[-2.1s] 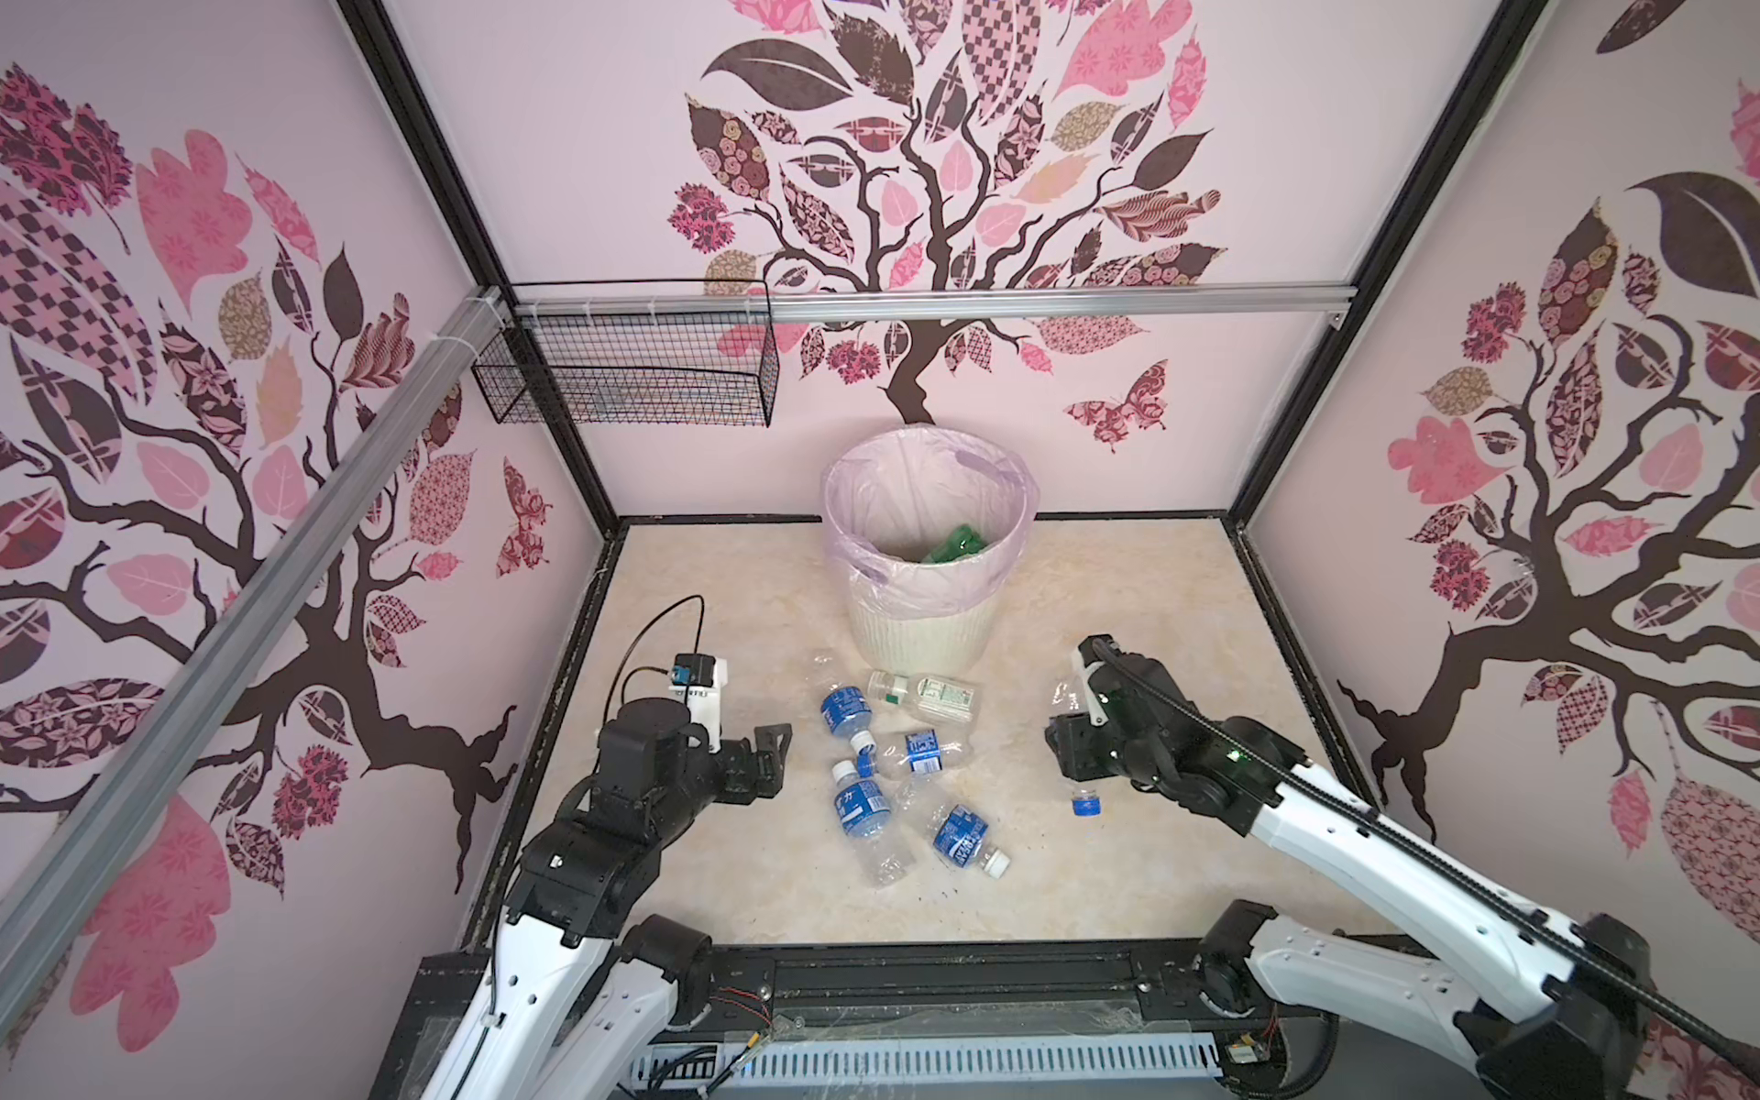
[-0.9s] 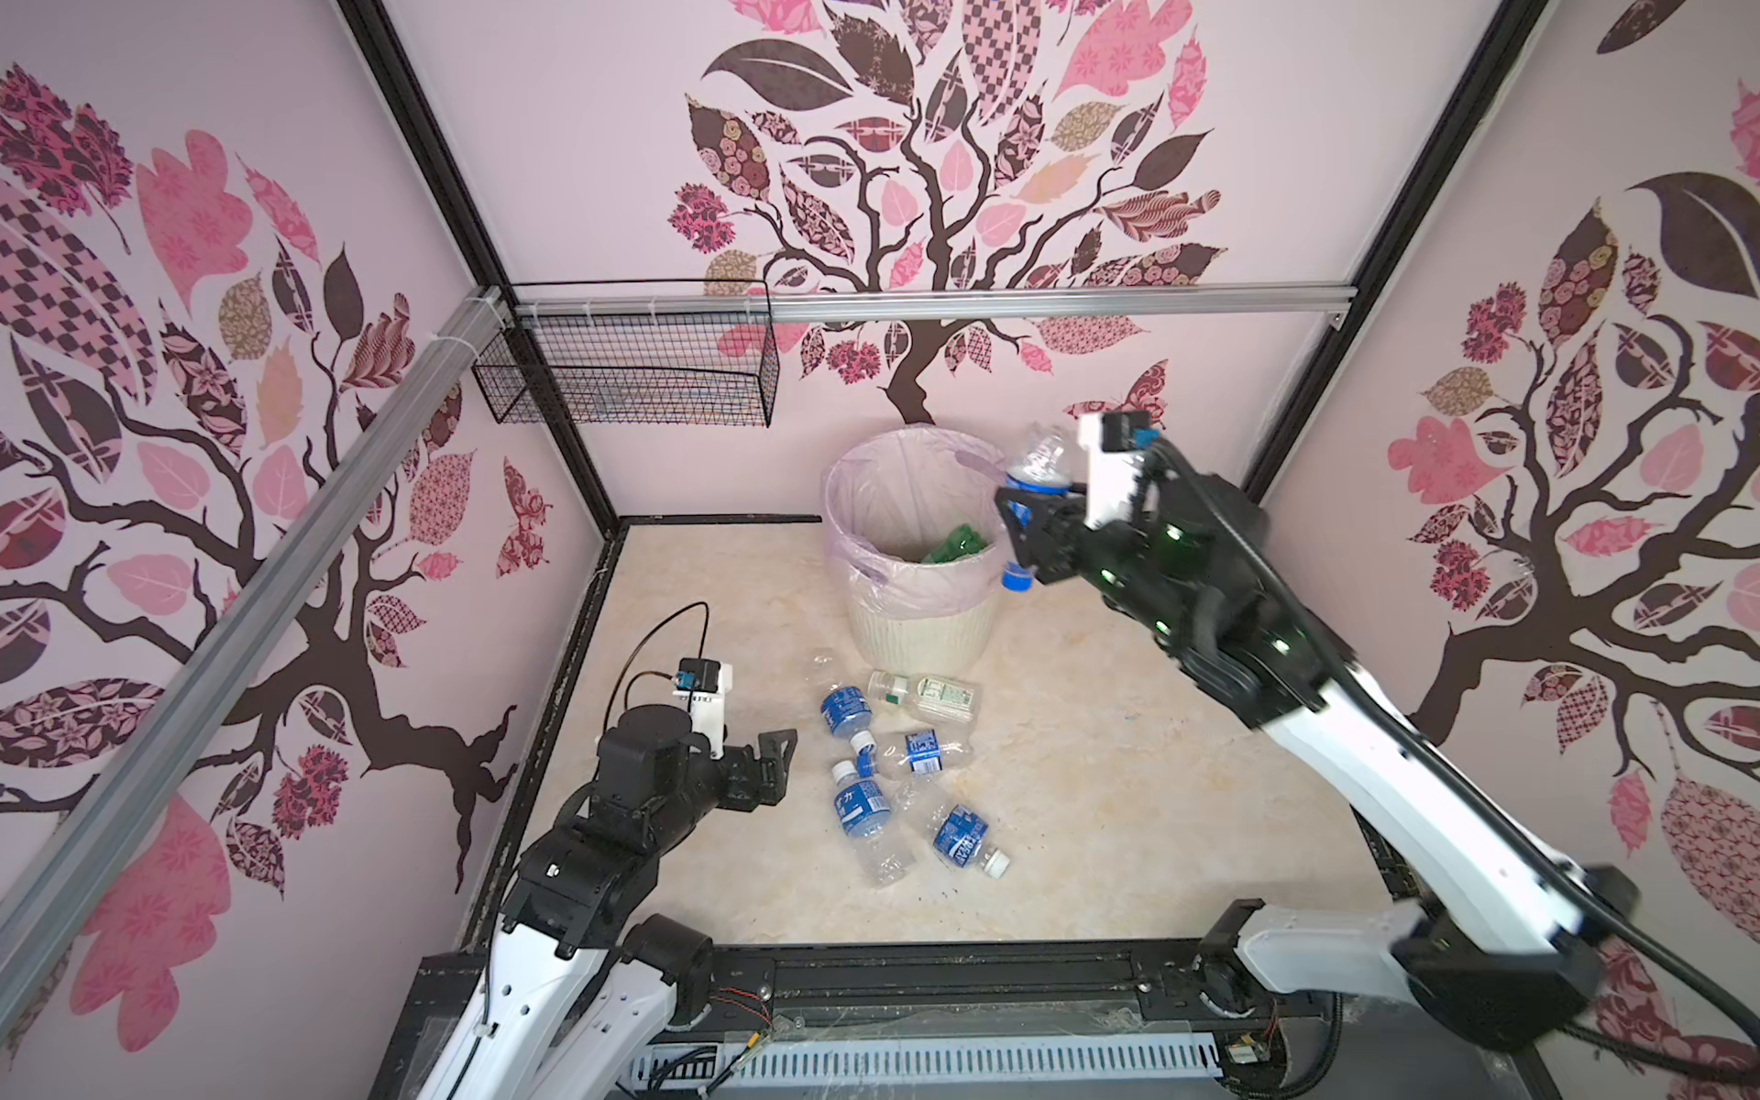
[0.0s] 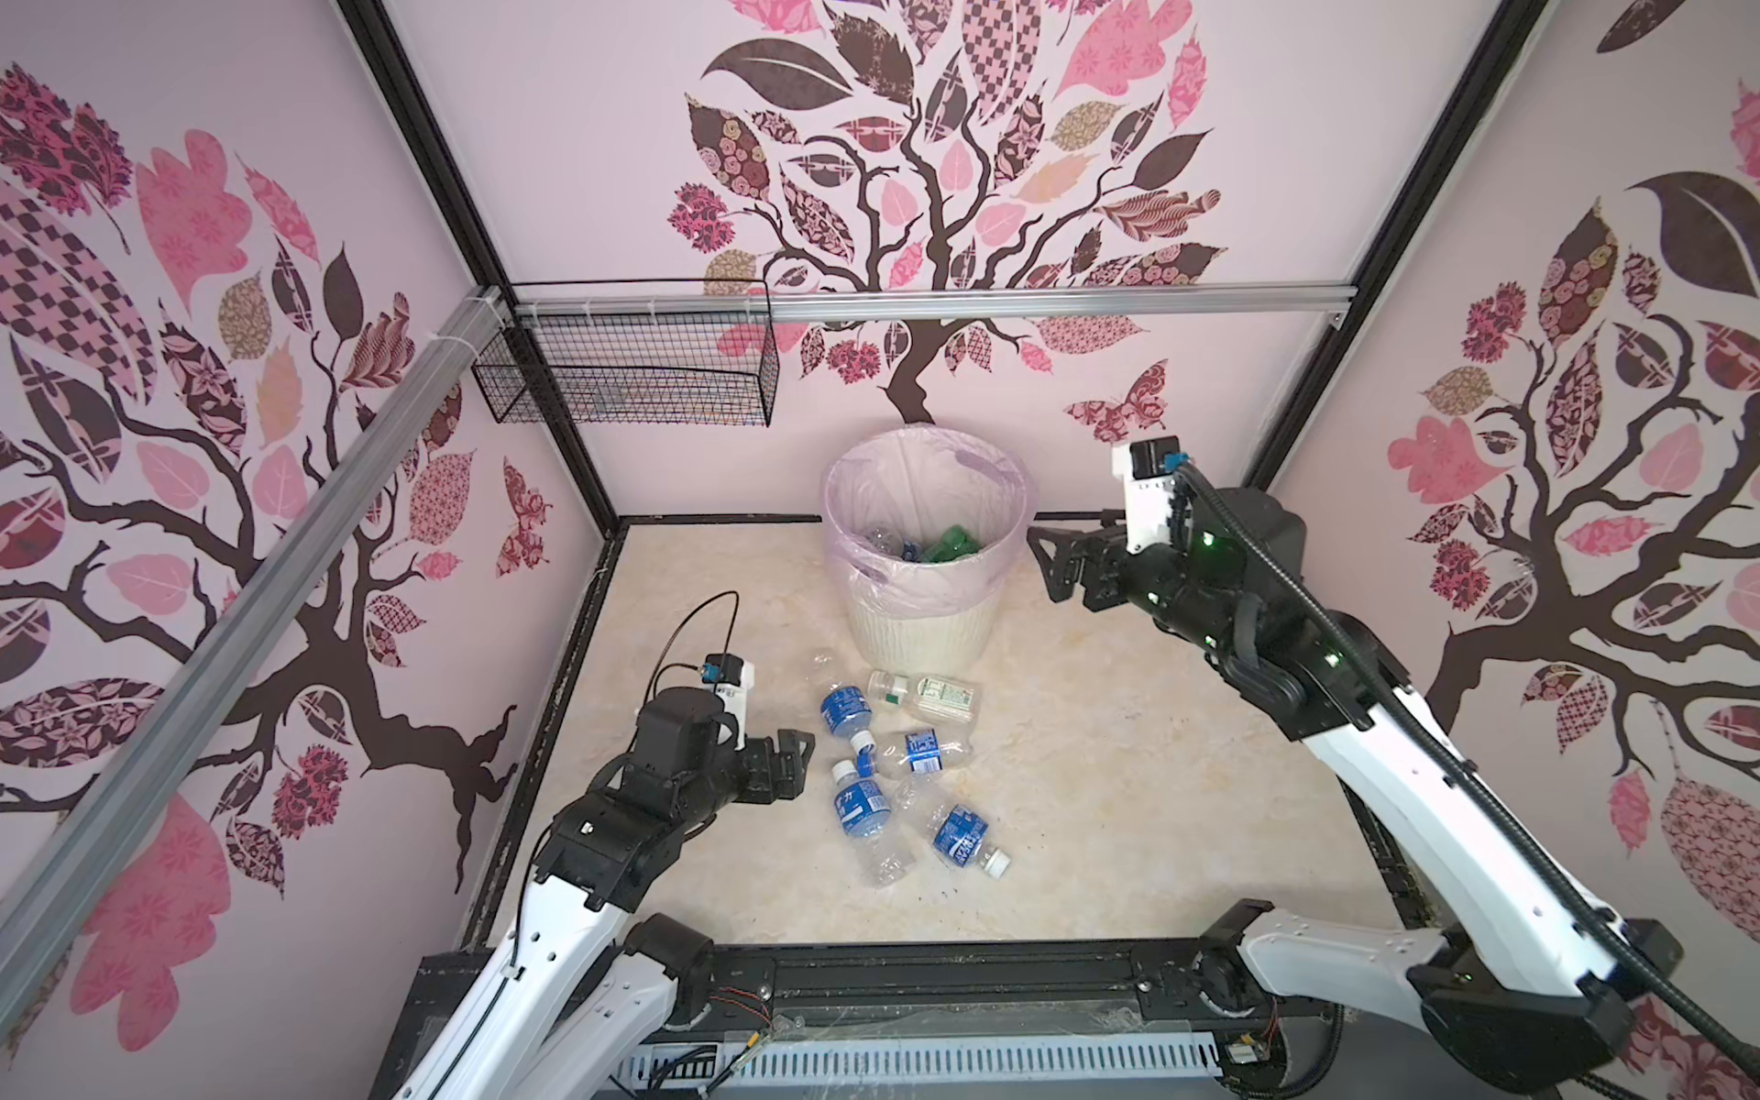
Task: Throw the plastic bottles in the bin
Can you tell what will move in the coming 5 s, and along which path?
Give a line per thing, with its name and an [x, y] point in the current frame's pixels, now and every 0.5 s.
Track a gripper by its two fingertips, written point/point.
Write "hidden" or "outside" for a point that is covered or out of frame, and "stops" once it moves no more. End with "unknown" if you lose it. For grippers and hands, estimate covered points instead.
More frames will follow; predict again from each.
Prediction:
blue-label bottle with white cap: [869, 822] [869, 822] [869, 822] [867, 822] [861, 822] [844, 819] [814, 786] [797, 713] [780, 640] [841, 473] [889, 516]
robot's left gripper: [749, 739]/[813, 742] [780, 785]/[840, 781] [820, 834]/[882, 837] [841, 832]/[899, 832] [840, 838]/[892, 837] [825, 837]/[868, 835] [796, 810]/[838, 808] [752, 764]/[799, 766] [730, 697]/[784, 707] [815, 489]/[877, 493] [798, 479]/[872, 487]
robot's right gripper: [1028, 536]/[1100, 518] [1068, 693]/[1136, 676] [1062, 732]/[1126, 721] [1057, 738]/[1121, 729] stops

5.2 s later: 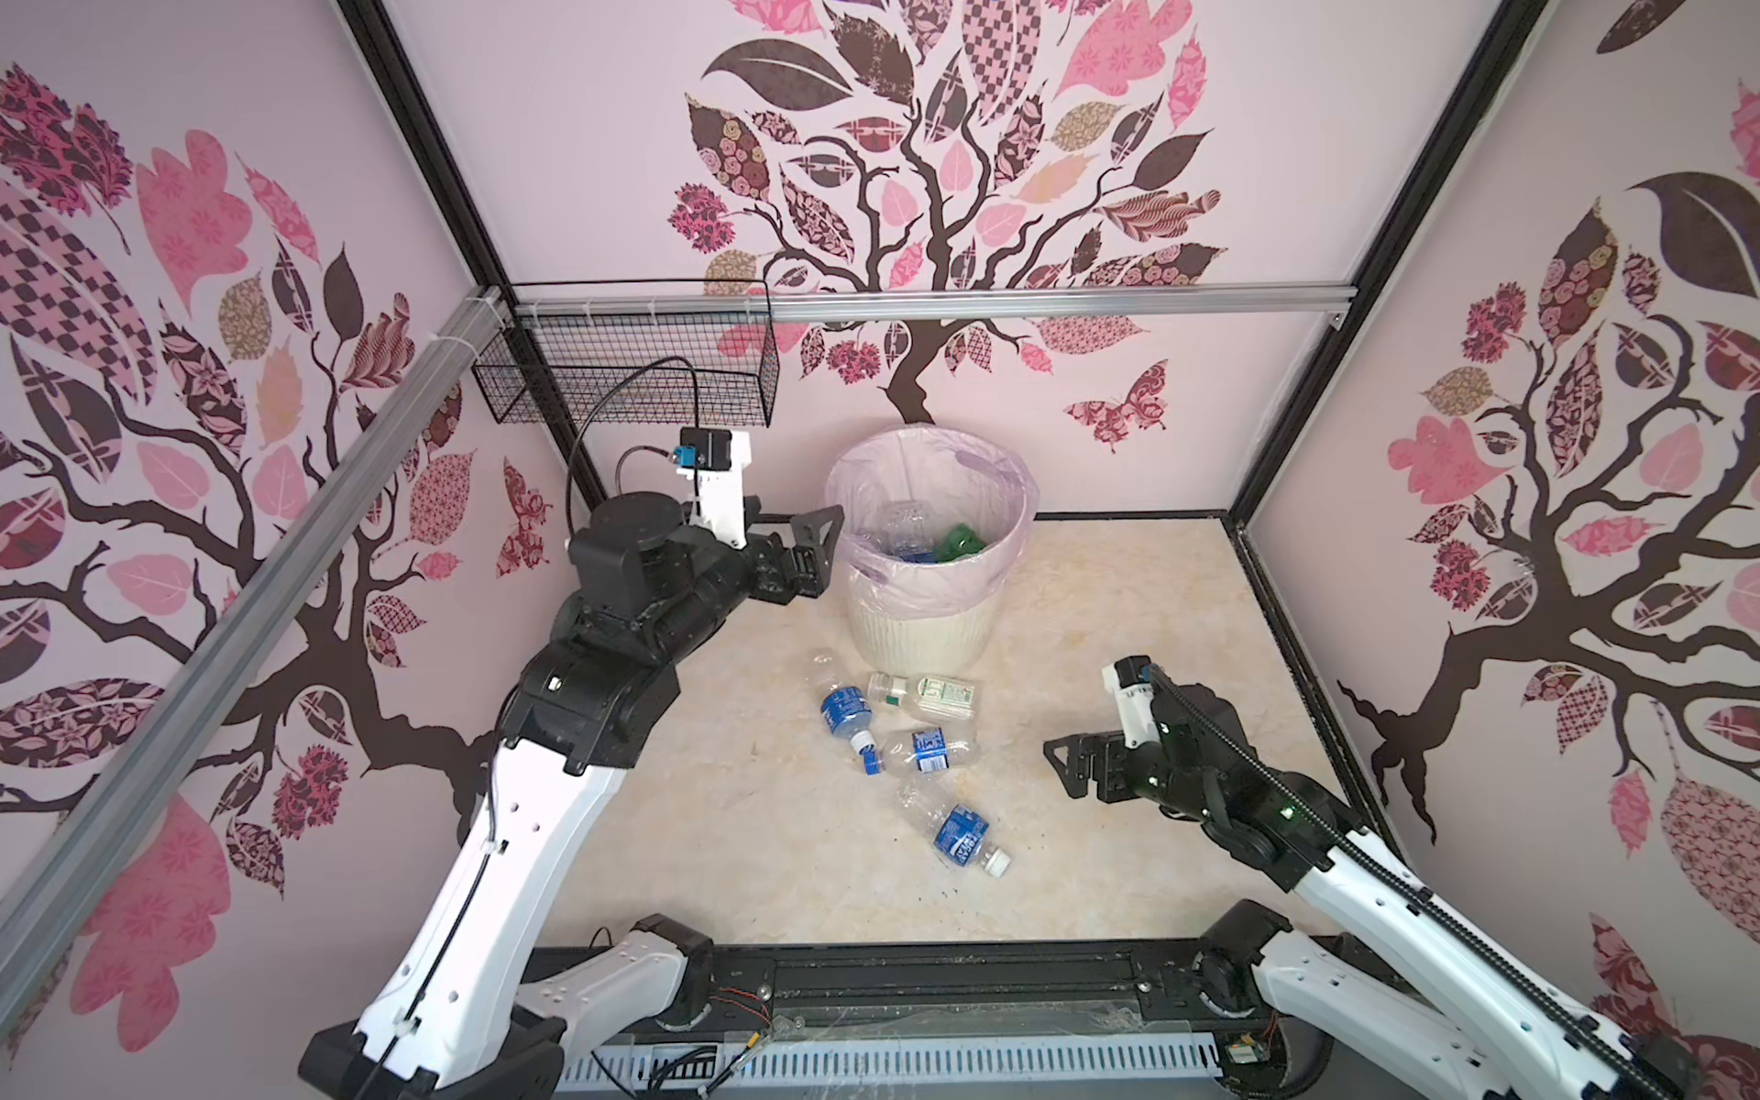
blue-label bottle with white cap: [951, 828] [951, 828] [949, 829] [943, 830] [960, 825] [989, 817] [1053, 748] [1015, 597] [928, 514] [919, 536] [919, 536]
robot's left gripper: [756, 502]/[836, 514] [709, 652]/[789, 662] [704, 726]/[778, 735] [704, 726]/[779, 735] [704, 726]/[778, 736] [705, 727]/[779, 736] [708, 727]/[781, 736] [710, 727]/[782, 738] [709, 728]/[782, 739] [735, 725]/[801, 730] [770, 713]/[833, 708]
robot's right gripper: [1044, 748]/[1103, 740] [994, 789]/[1045, 766] [952, 835]/[998, 797] [928, 846]/[967, 807] [929, 842]/[961, 811] [959, 841]/[988, 815] [1029, 751]/[1065, 730] [1004, 531]/[1051, 517] [925, 484]/[990, 463] [1025, 593]/[1095, 568] [1051, 718]/[1115, 702]

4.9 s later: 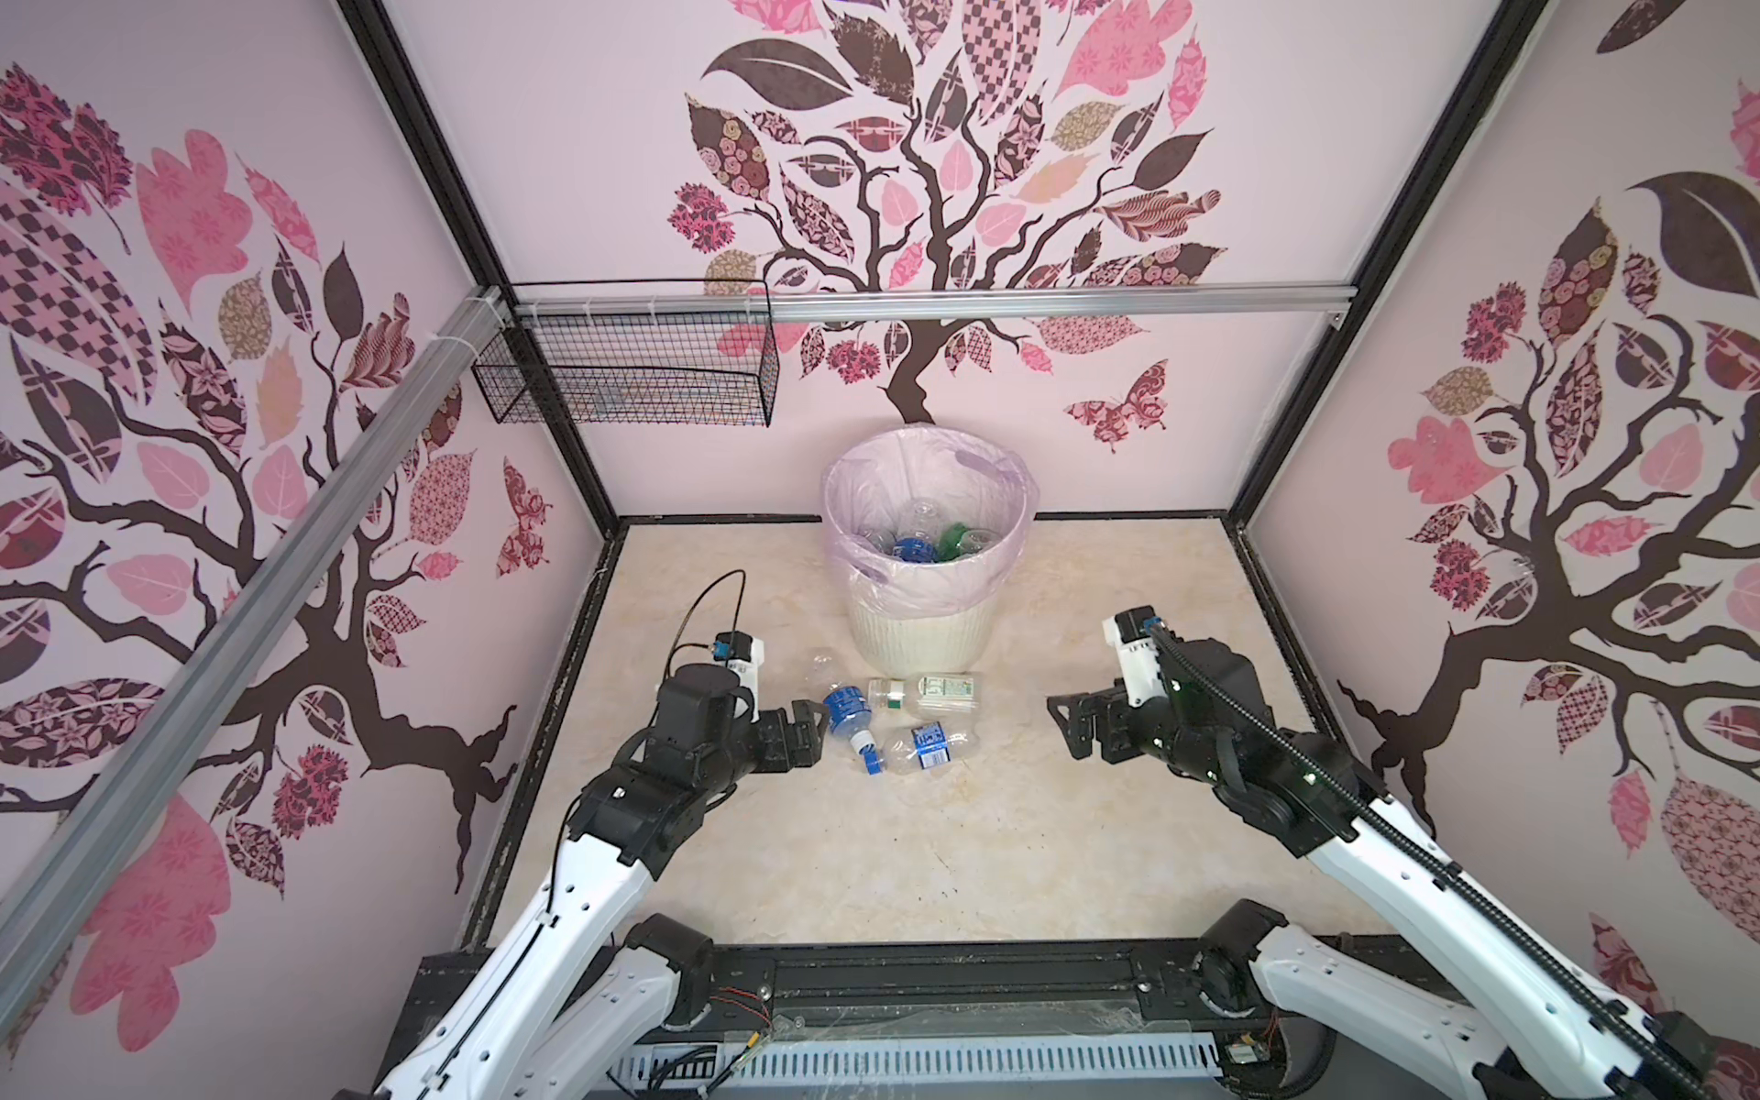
blue-label bottle with white cap: [841, 698] [841, 698] [841, 698] [833, 704] [820, 718] [822, 712] [828, 710] [824, 713] [801, 710] [754, 682] [758, 630]
robot's left gripper: [763, 715]/[828, 712] [787, 711]/[845, 700] [801, 710]/[857, 699] [815, 700]/[858, 691] [791, 716]/[831, 709] [772, 743]/[826, 734] [796, 706]/[851, 693] [807, 710]/[852, 700] [786, 710]/[826, 702] [721, 685]/[768, 679] [732, 596]/[779, 597]
robot's right gripper: [1049, 703]/[1114, 686] [1053, 740]/[1116, 728] [1053, 745]/[1115, 734] stops

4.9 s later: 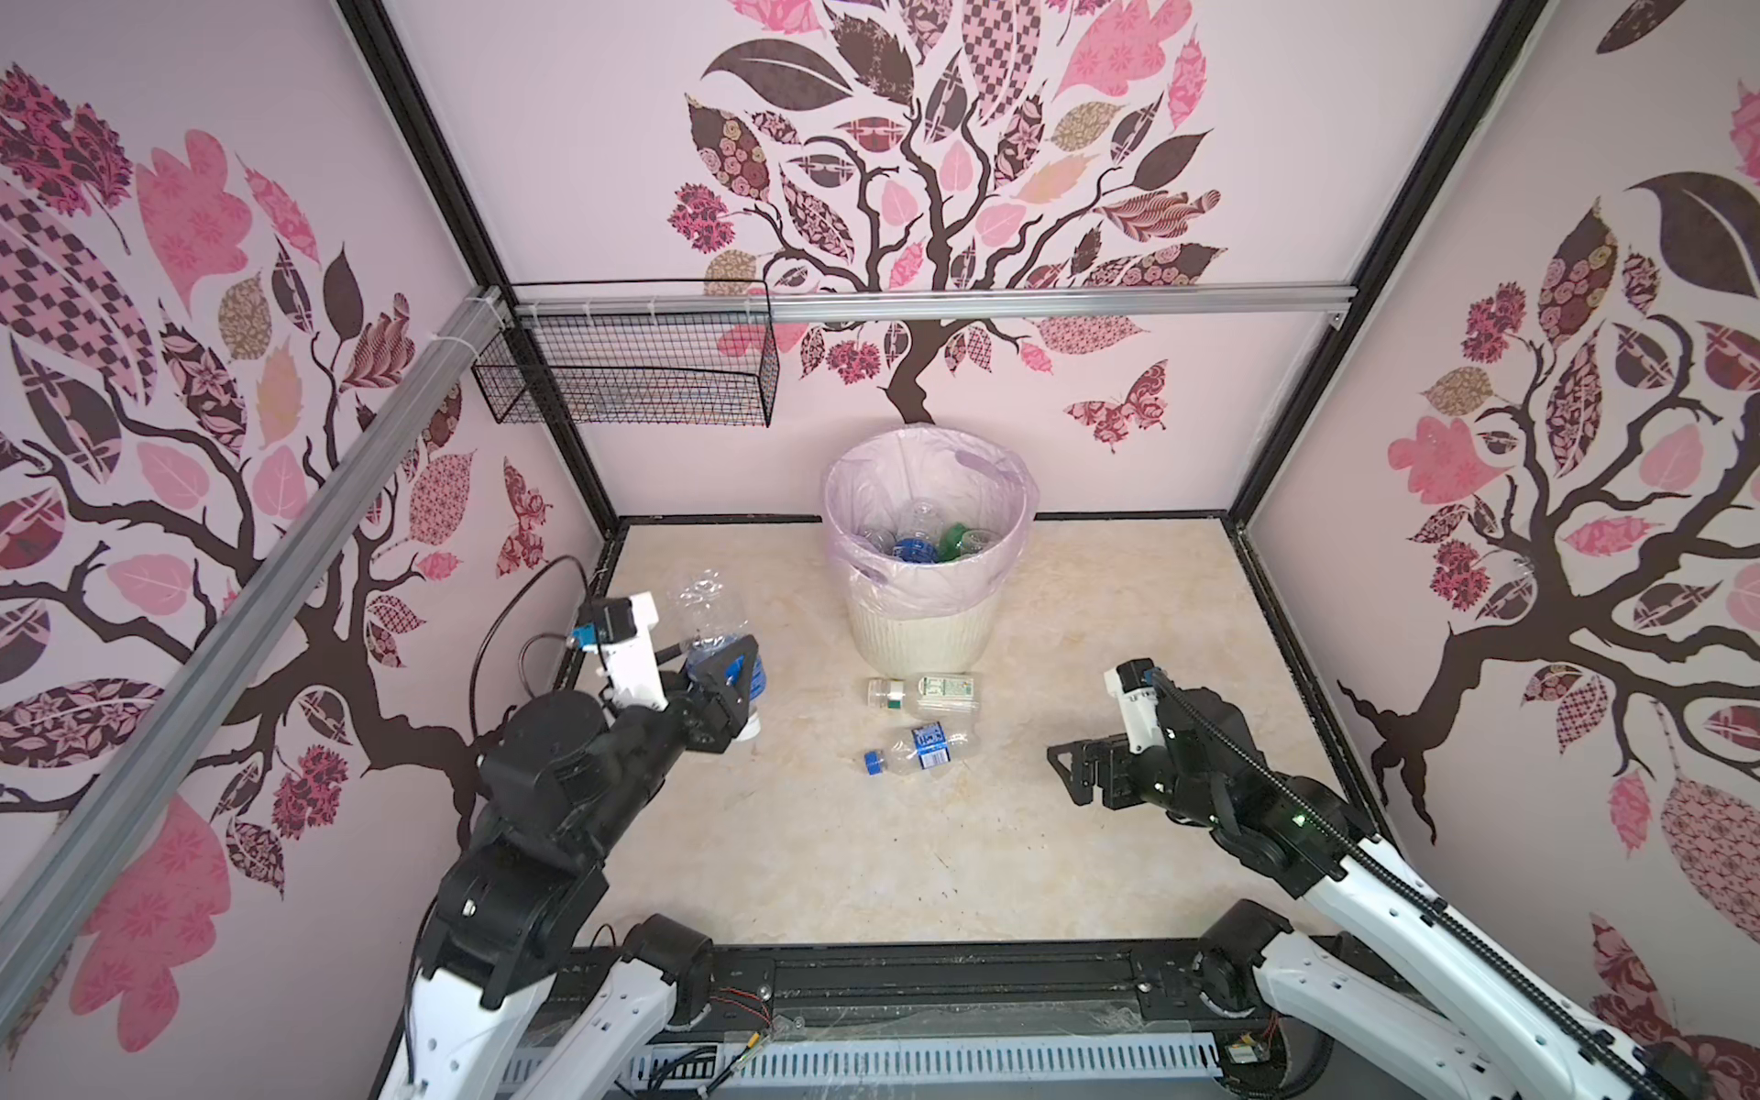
blue-label bottle with white cap: [723, 649] [900, 555] [942, 534] stops
clear bottle with blue cap: [921, 748] [921, 748] [921, 748] [921, 748] [921, 748] [924, 750] [932, 769] [935, 773] [963, 751] [1084, 704] [956, 460]
robot's left gripper: [706, 640]/[755, 641] [852, 424]/[913, 424] [731, 505]/[813, 513] [695, 675]/[775, 682] [693, 721]/[770, 724] stops
robot's right gripper: [1049, 753]/[1108, 742] [1049, 752]/[1109, 742] [1035, 758]/[1091, 746] [966, 769]/[1013, 734] [932, 768]/[965, 717] [915, 776]/[935, 723] [916, 788]/[931, 741] [930, 791]/[945, 757] [952, 779]/[971, 750] [1052, 723]/[1078, 697] [920, 454]/[978, 430]

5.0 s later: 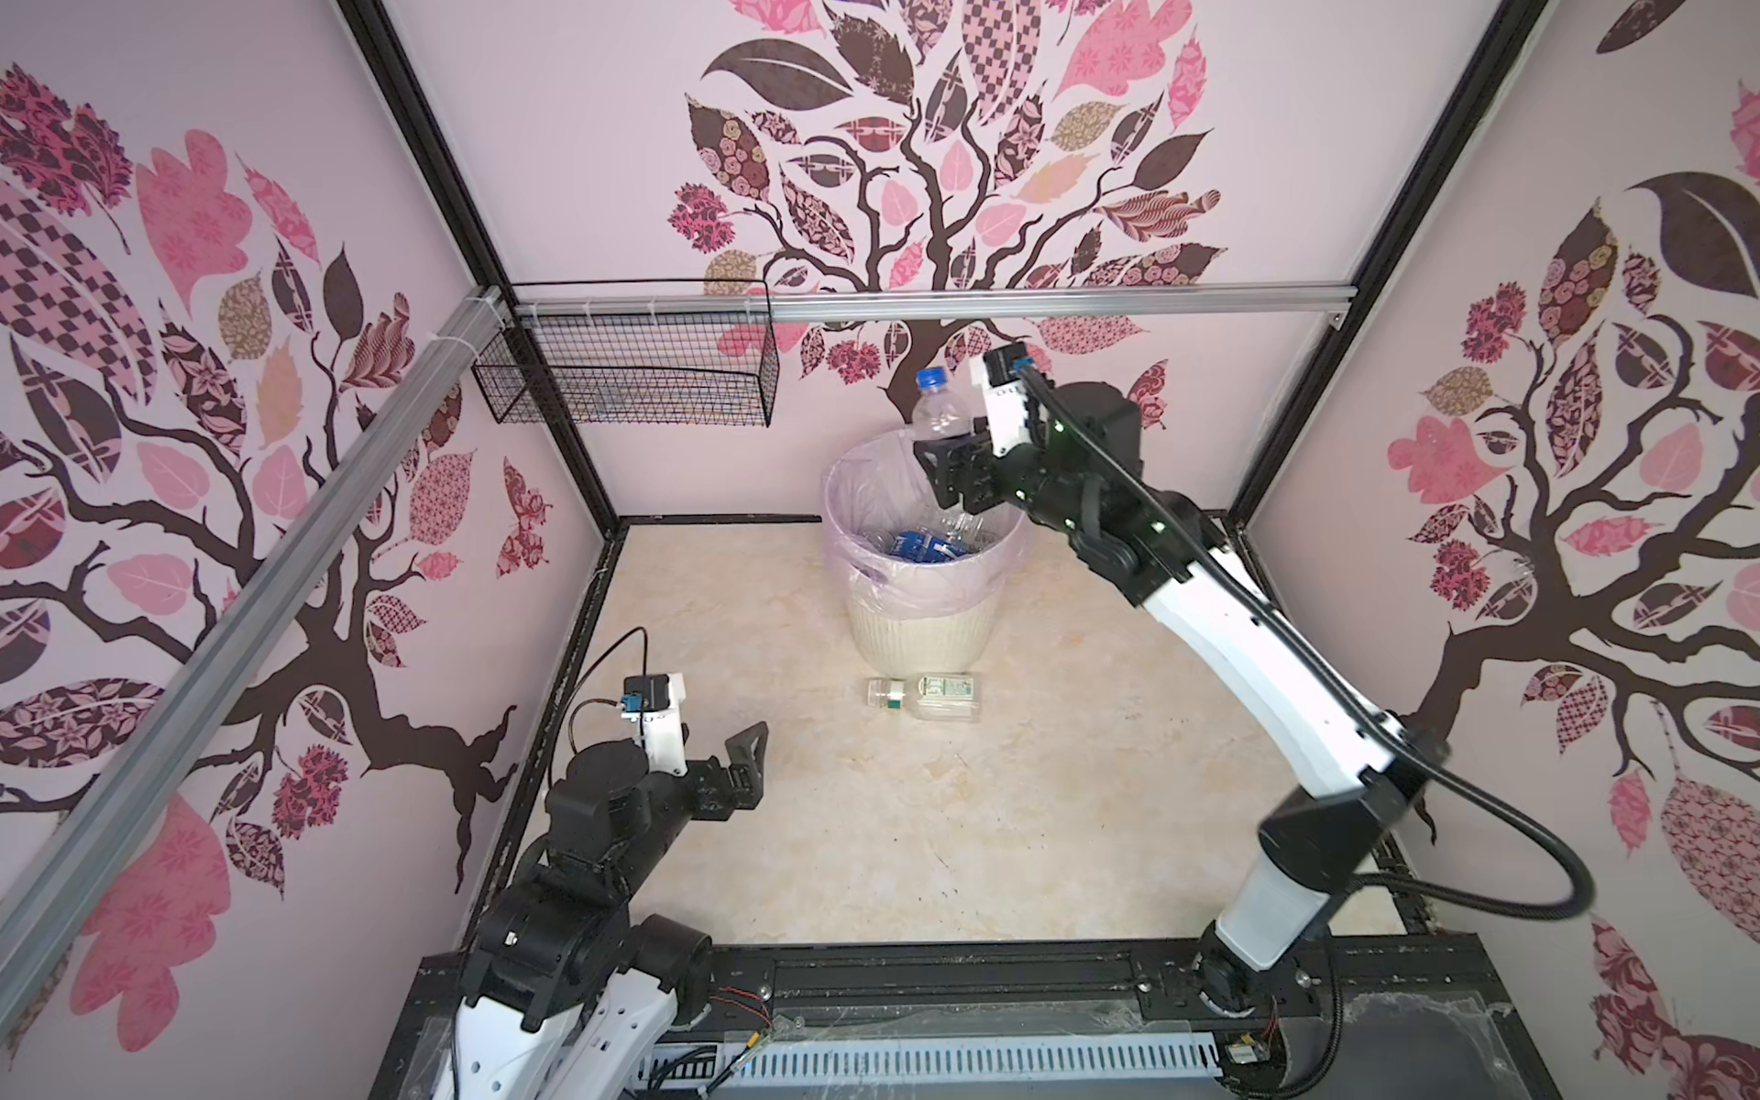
clear bottle with blue cap: [946, 443] [910, 539] stops
bottle with white-green label: [924, 696] [924, 696] [924, 696] [924, 696] [923, 696] [917, 699] [914, 703] [910, 707] [908, 707] [938, 743] [979, 768]
robot's right gripper: [913, 449]/[972, 425] [962, 546]/[1022, 515] [1015, 692]/[1065, 662] [978, 713]/[1014, 704] [961, 680]/[988, 677] [953, 697]/[976, 694] [934, 743]/[962, 727] [923, 722]/[965, 689] [913, 734]/[944, 703] [938, 767]/[964, 742] [987, 815]/[1025, 792]

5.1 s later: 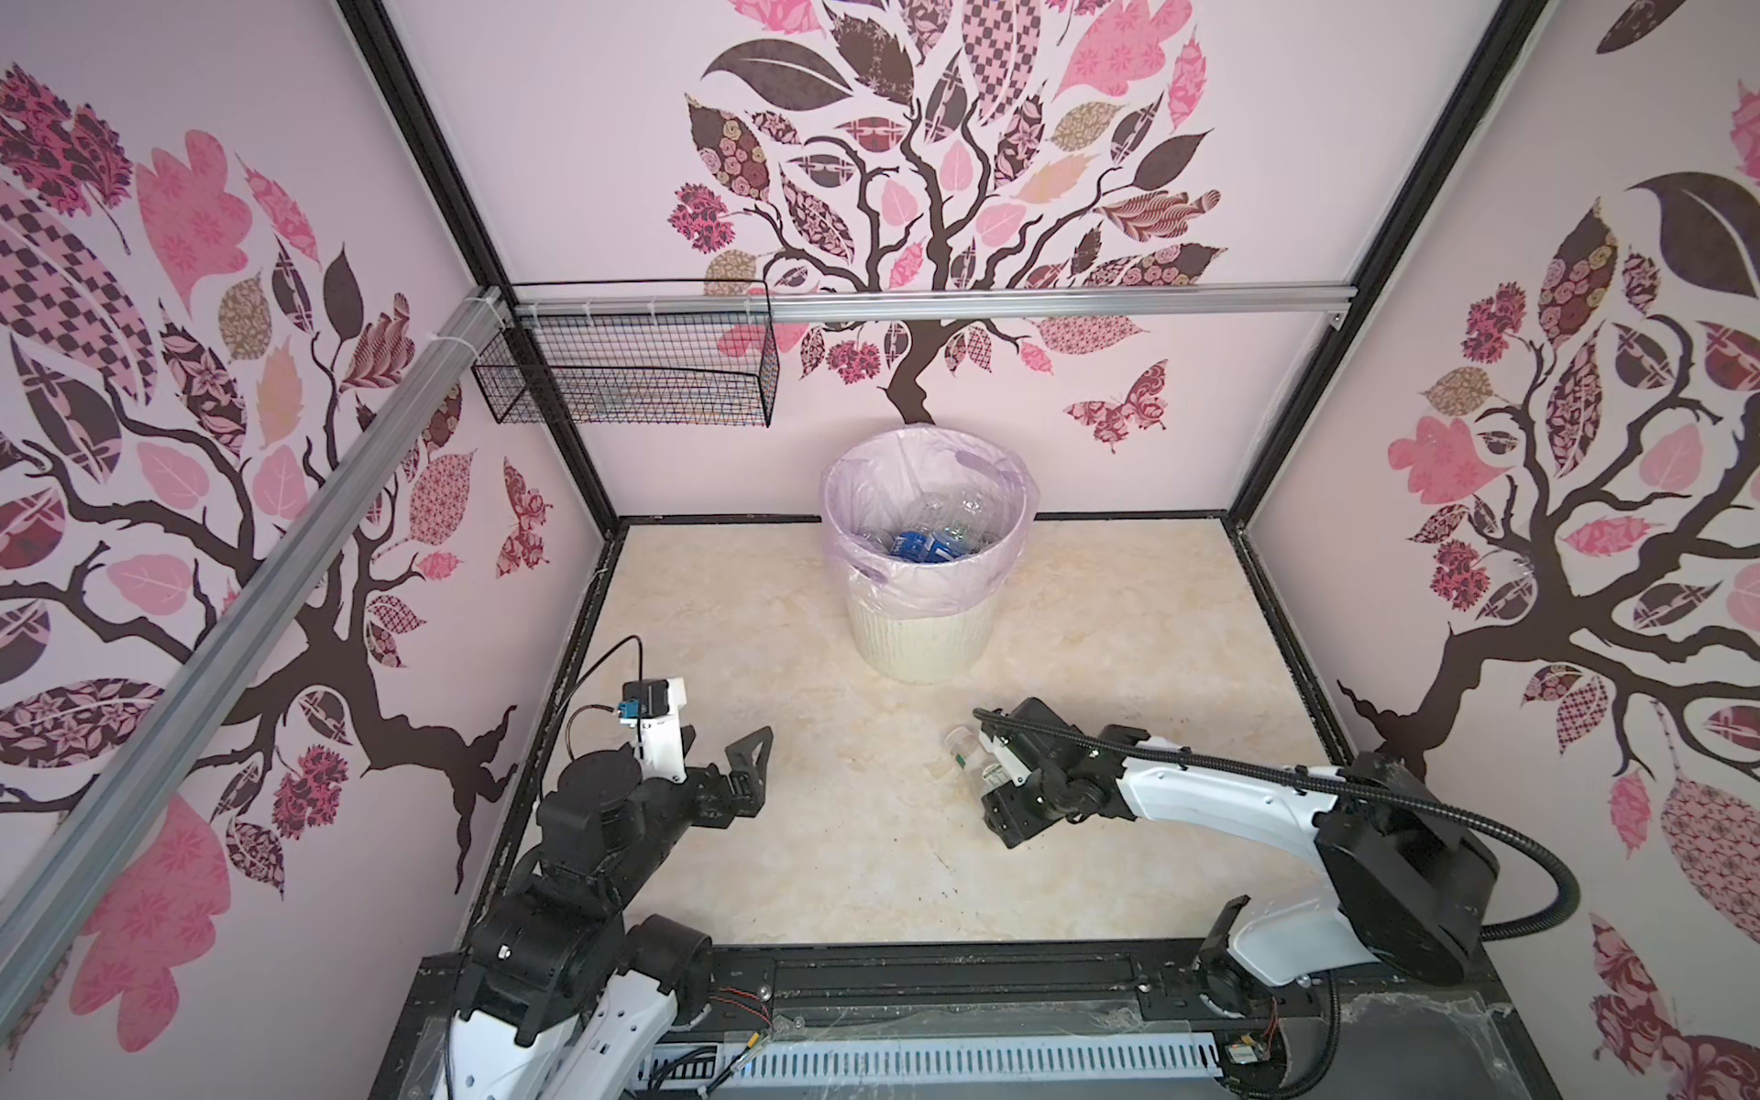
bottle with white-green label: [987, 773] [996, 784] [1003, 776] [1007, 708] [976, 539] [943, 432] [899, 495] stops
robot's left gripper: [696, 729]/[770, 733] [696, 729]/[771, 733] [697, 730]/[771, 734] [697, 730]/[771, 734] [699, 729]/[774, 733] [698, 730]/[773, 734] [699, 715]/[775, 713] [691, 646]/[766, 643] [651, 668]/[720, 653] [667, 654]/[733, 643] [655, 662]/[721, 646]
robot's right gripper: [988, 823]/[1031, 798] [963, 790]/[1005, 764] [980, 800]/[1014, 779] [996, 752]/[1030, 734] [1062, 651]/[1101, 629] [900, 458]/[956, 442] [993, 536]/[1063, 508] [1096, 589]/[1171, 587] [1137, 641]/[1206, 654] [1123, 653]/[1190, 661] [1123, 656]/[1189, 663]

